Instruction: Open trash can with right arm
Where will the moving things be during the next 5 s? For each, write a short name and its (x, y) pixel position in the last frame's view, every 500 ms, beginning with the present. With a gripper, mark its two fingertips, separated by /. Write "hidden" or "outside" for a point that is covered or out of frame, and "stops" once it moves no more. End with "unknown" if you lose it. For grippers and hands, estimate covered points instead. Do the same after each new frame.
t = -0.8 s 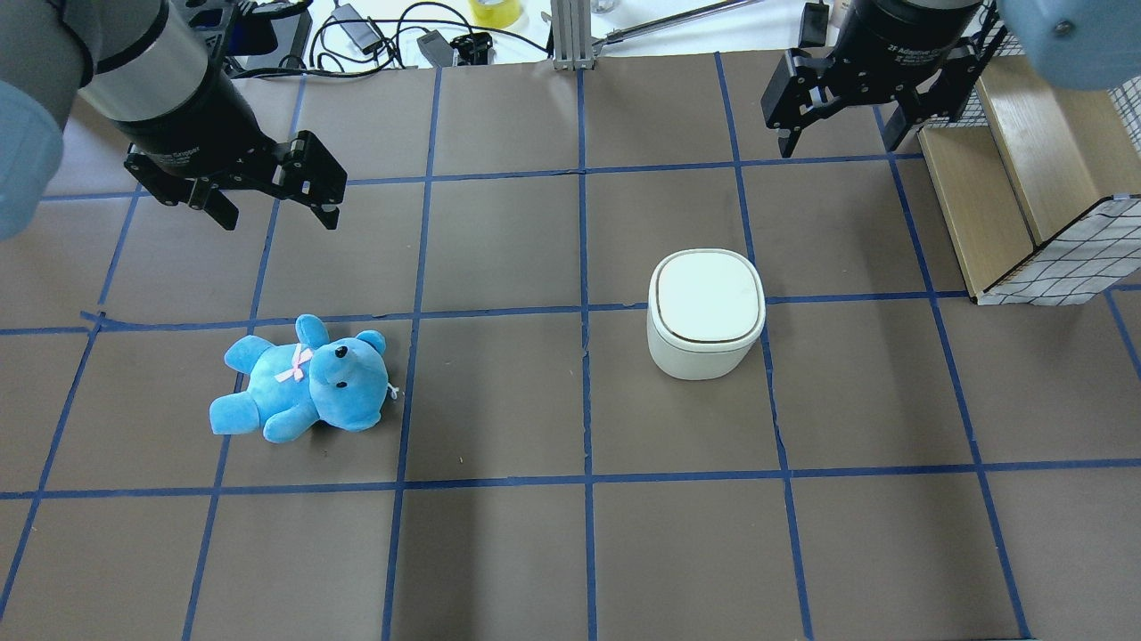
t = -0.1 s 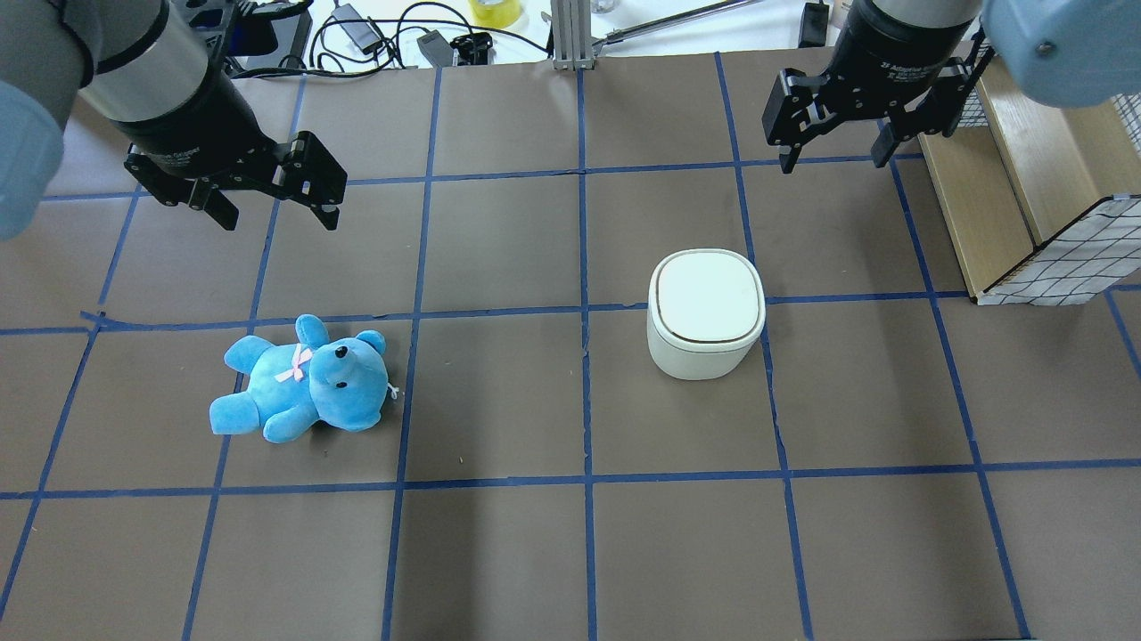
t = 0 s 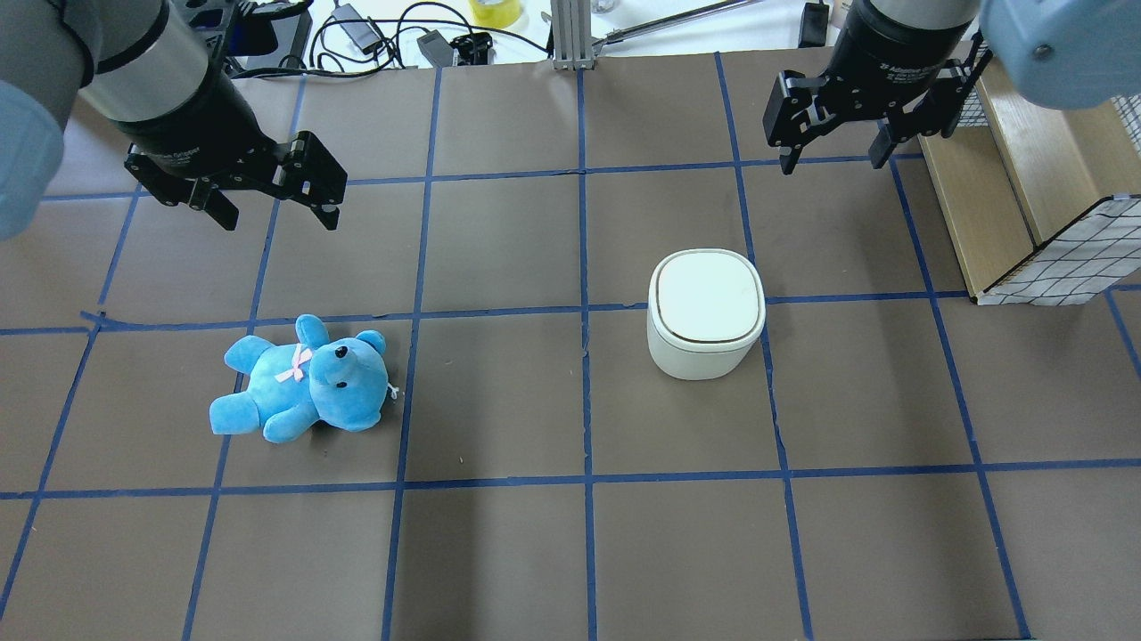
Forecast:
white trash can lid: (708, 296) (708, 296) (708, 296) (708, 296) (708, 296) (708, 293) (694, 281) stops
robot's right gripper: (790, 167)/(869, 162) (788, 229)/(803, 228) (758, 276)/(758, 276) (742, 292)/(742, 292) (740, 296)/(740, 296) (741, 292)/(741, 292) (737, 249)/(768, 246) (743, 155)/(838, 149) (793, 104)/(892, 103) (796, 109)/(895, 109) (797, 112)/(895, 111)

